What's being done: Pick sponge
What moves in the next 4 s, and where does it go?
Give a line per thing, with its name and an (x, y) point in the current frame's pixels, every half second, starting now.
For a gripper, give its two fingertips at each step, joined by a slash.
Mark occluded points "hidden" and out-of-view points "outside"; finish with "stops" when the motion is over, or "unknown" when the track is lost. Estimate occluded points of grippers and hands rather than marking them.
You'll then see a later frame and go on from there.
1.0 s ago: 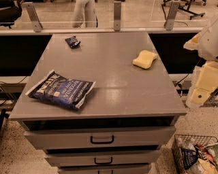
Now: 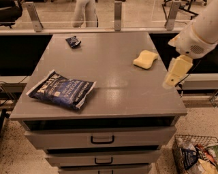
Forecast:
yellow sponge: (145, 59) (145, 59) (145, 59) (145, 59) (145, 56) (145, 54) (146, 47) (150, 33) (158, 19)
robot gripper: (167, 87)/(165, 82) (157, 80)/(156, 74) (147, 74)/(147, 66) (141, 68)/(140, 59) (142, 64)/(141, 57) (143, 61)/(141, 55) (144, 53)/(142, 47) (147, 38)/(146, 32) (155, 23)/(153, 17)

